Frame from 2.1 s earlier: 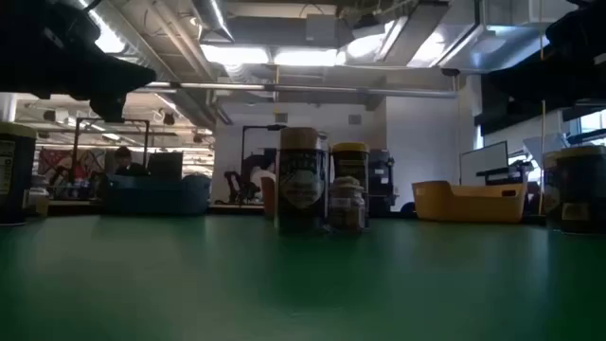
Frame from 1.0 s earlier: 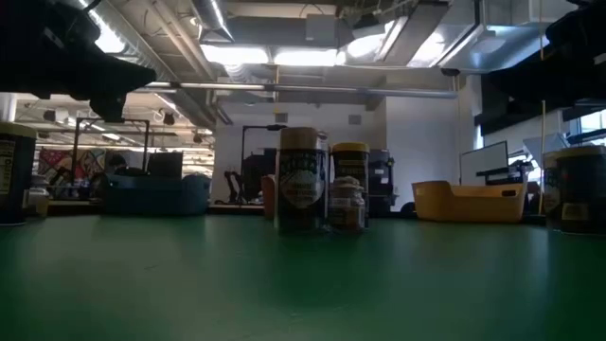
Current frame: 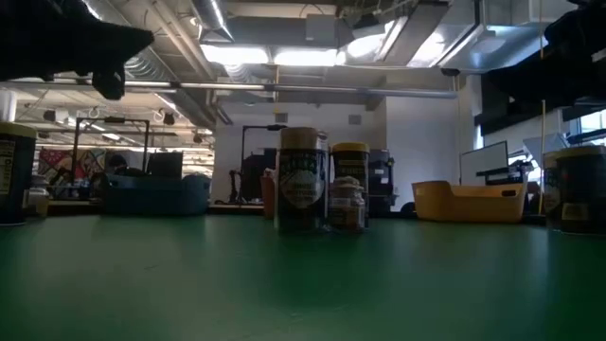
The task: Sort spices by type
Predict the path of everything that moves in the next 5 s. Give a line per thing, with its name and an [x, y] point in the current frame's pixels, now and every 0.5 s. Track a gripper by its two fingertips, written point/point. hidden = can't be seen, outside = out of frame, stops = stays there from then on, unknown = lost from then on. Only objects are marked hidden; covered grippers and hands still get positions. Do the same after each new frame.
robot's left gripper: [153, 34]/[152, 33] [152, 19]/[152, 19] [164, 21]/[164, 21] [181, 36]/[178, 31] [156, 53]/[142, 35] [89, 104]/[68, 88] [48, 124]/[13, 115] [34, 127]/outside [25, 155]/outside [20, 155]/outside [30, 153]/[0, 151]
robot's right gripper: [486, 78]/[485, 78] [480, 75]/[479, 76] [478, 77]/[478, 78] [479, 85]/[478, 85] stops

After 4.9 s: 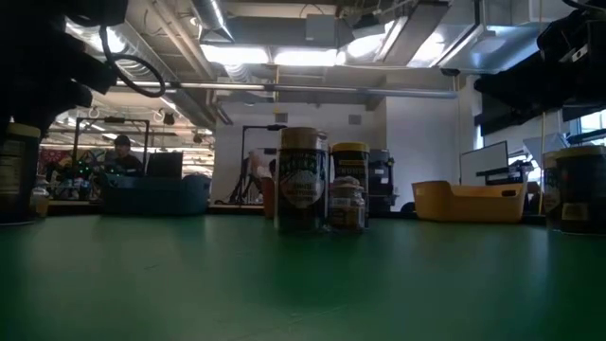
black spice can with yellow lid: [15, 173] [67, 147] [130, 123] [155, 132] [170, 157] [182, 178] [187, 186] stops
robot's left gripper: [24, 154]/outside [79, 129]/[60, 125] [135, 106]/[129, 104] [151, 114]/[156, 116] [160, 144]/[167, 149] [179, 166]/[187, 169] [176, 171]/[187, 175] [165, 138]/[176, 140] [154, 98]/[165, 96] [129, 71]/[138, 61] [92, 80]/[96, 70]

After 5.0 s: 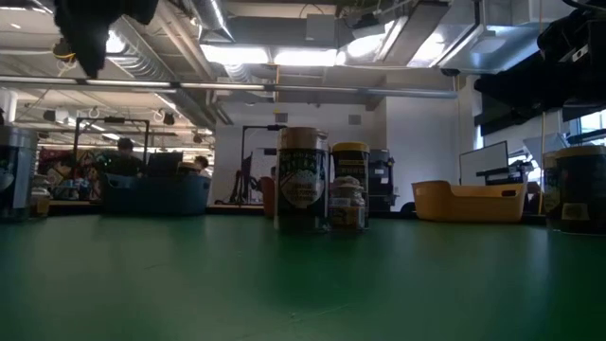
dark spice can with silver lid: [12, 173] [12, 173] [12, 173] [12, 173] [12, 173] [12, 173] [12, 173] [13, 174] [18, 174] [25, 173] [51, 159]
robot's left gripper: [92, 80]/[96, 70] [58, 99]/[57, 93] [39, 106]/[31, 99] [60, 109]/[47, 100] [51, 109]/[35, 104] [55, 110]/[37, 105] [14, 132]/outside [14, 145]/outside [24, 151]/outside [32, 147]/[3, 152] [53, 135]/[36, 133]

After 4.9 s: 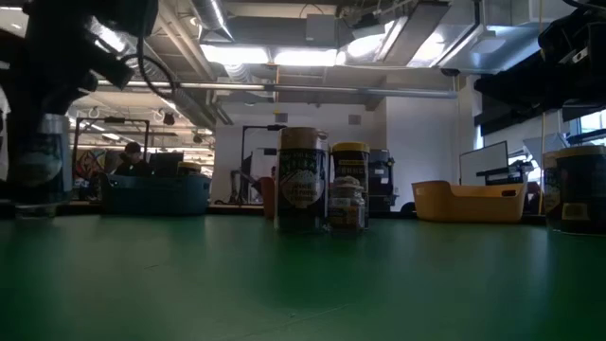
dark spice can with silver lid: [42, 159] [90, 157] [156, 159] [236, 131] [273, 146] [281, 167] hidden hidden hidden hidden hidden
robot's left gripper: [46, 135]/[27, 137] [88, 139]/[82, 131] [150, 142]/[154, 136] [231, 117]/[239, 112] [270, 122]/[279, 122] [276, 153]/[286, 155] [276, 171]/[284, 175] stops

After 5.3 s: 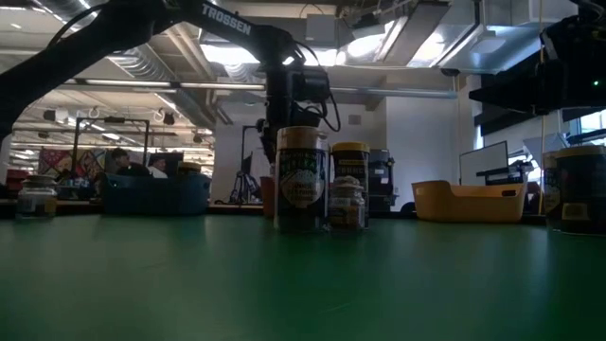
black spice can with yellow lid: [349, 185] [349, 185] [349, 185] [349, 185] [349, 185] [349, 185] [349, 185] [353, 177] [358, 164] [315, 135] [259, 103]
robot's left gripper: [275, 167]/[284, 175] [275, 150]/[283, 157] [287, 117]/[302, 118] [319, 110]/[332, 108] [348, 100]/[365, 95] [350, 122]/[367, 113] [349, 157]/[366, 151] [352, 171]/[363, 169] [357, 160]/[367, 158] [341, 94]/[350, 88] [278, 68]/[287, 64]

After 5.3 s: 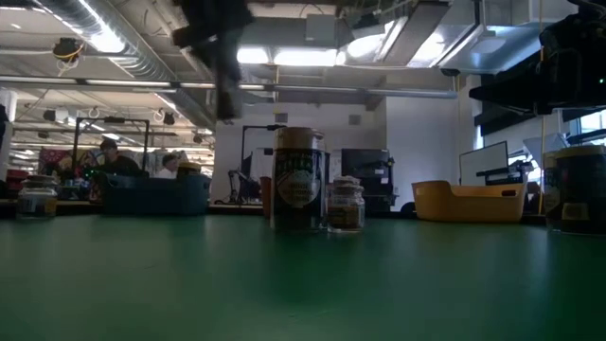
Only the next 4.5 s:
black spice can with yellow lid: [226, 83] [173, 132] [175, 158] [180, 175] [181, 183] stops
robot's left gripper: [225, 82]/[238, 80] [170, 125]/[187, 128] [172, 147]/[189, 150] [176, 161]/[193, 164] [171, 174]/[188, 177] [170, 172]/[193, 176] [182, 138]/[204, 139] [235, 108]/[253, 98] [245, 104]/[264, 90] [256, 93]/[275, 77]

